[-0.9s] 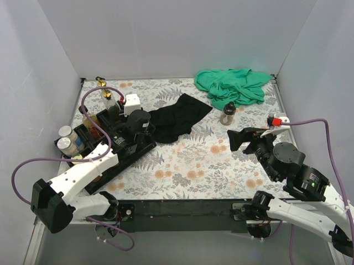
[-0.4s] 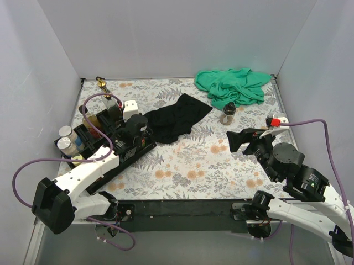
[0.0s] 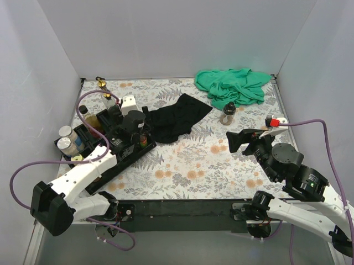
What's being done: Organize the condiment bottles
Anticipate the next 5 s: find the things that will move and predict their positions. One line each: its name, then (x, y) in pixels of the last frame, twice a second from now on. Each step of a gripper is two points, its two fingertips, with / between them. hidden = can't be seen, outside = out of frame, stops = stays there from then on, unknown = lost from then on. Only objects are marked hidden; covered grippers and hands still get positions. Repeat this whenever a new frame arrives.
glass shaker with black lid: (228, 114) (228, 114) (228, 114) (228, 114) (228, 114) (228, 114) (228, 114) (216, 125) (203, 132) hidden hidden
left gripper: (124, 110)/(145, 107) (141, 94)/(158, 90) (161, 79)/(175, 75) (209, 93)/(219, 99) (225, 103)/(234, 113) (228, 105)/(236, 114) (226, 106)/(235, 114) (215, 115)/(225, 121) (197, 123)/(209, 127) (166, 118)/(181, 118) (133, 103)/(147, 100)
right gripper: (226, 132)/(243, 130) (229, 134)/(248, 130) (231, 135)/(253, 131) (233, 137)/(254, 132) (237, 137)/(257, 131) (241, 135)/(263, 130) (241, 135)/(263, 130) (241, 135)/(263, 131) (243, 135)/(265, 134) (241, 136)/(263, 134) (239, 137)/(261, 133)

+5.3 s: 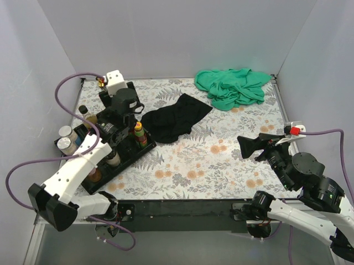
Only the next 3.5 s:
left gripper: (115, 95)/(130, 91) (94, 117)/(108, 113) (100, 128)/(112, 124) (102, 136)/(115, 131) (104, 139)/(116, 134) (89, 122)/(106, 109) (119, 126)/(128, 112) (176, 141)/(167, 132)
right gripper: (237, 137)/(259, 133) (236, 138)/(257, 134) (238, 139)/(259, 135) (237, 139)/(258, 135) (240, 139)/(260, 135) (235, 143)/(256, 139) (231, 144)/(253, 136) (232, 143)/(254, 133)

